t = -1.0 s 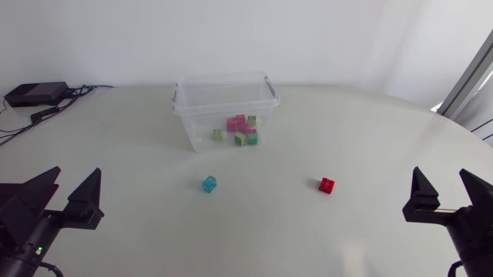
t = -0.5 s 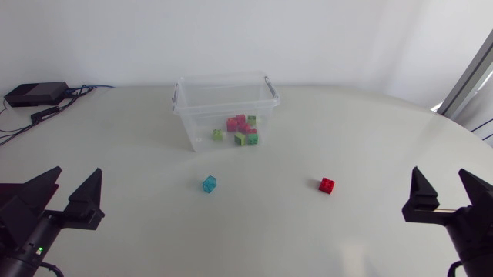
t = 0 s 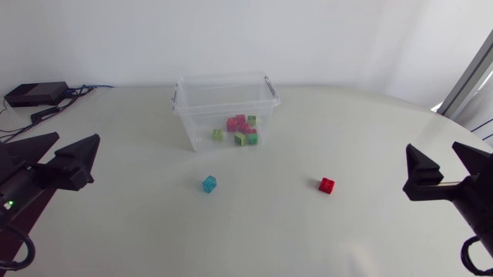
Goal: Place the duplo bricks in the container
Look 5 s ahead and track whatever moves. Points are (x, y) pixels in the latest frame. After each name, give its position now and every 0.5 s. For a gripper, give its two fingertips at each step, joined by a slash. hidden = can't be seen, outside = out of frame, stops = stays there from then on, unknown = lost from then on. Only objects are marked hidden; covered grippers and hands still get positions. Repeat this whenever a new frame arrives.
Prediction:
translucent blue duplo brick: (210, 184) (210, 184) (210, 184) hidden hidden (221, 185) (221, 185) (221, 185) (223, 184) (222, 186) (212, 191)
red duplo brick: (327, 185) (327, 185) (327, 185) (327, 185) (327, 185) (327, 185) (327, 185) (327, 185) (327, 185) (327, 176) (323, 157)
robot's left gripper: (65, 138)/(108, 142) (139, 144)/(170, 154) (189, 171)/(209, 188) (201, 183)/(216, 198) (209, 189)/(216, 195) (203, 152)/(209, 157) (208, 175)/(221, 193) (208, 189)/(220, 208) (216, 191)/(222, 200) (221, 177)/(225, 184) (205, 192)/(208, 199)
robot's right gripper: (399, 149)/(448, 147) (364, 146)/(402, 143) (344, 161)/(374, 152) (325, 182)/(344, 165) (327, 181)/(341, 163) (326, 190)/(336, 171) (322, 196)/(332, 176) (321, 197)/(330, 176) (324, 195)/(330, 184) (328, 184)/(332, 175) (324, 174)/(328, 165)

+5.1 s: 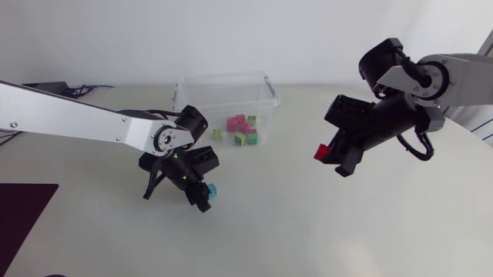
translucent blue duplo brick: (210, 192) (208, 192) (207, 193) (201, 165) (192, 122) hidden (200, 106) (198, 132) stops
red duplo brick: (323, 153) (312, 124) (302, 95) (283, 74) (257, 71) (250, 93) (256, 124) stops
robot's left gripper: (202, 198)/(206, 204) (199, 193)/(210, 212) (207, 193)/(214, 203) (202, 164)/(207, 169) (185, 93)/(191, 95) (190, 63)/(196, 64) (195, 75)/(218, 80) (152, 64)/(185, 76) (97, 83)/(137, 97) (63, 103)/(110, 117) (51, 133)/(100, 144)
robot's right gripper: (322, 165)/(326, 156) (308, 133)/(313, 123) (302, 119)/(308, 109) (282, 80)/(289, 73) (254, 79)/(261, 73) (241, 87)/(256, 76) (254, 64)/(279, 45) (321, 61)/(358, 41) (372, 99)/(415, 82) (395, 135)/(444, 124) (399, 155)/(448, 149)

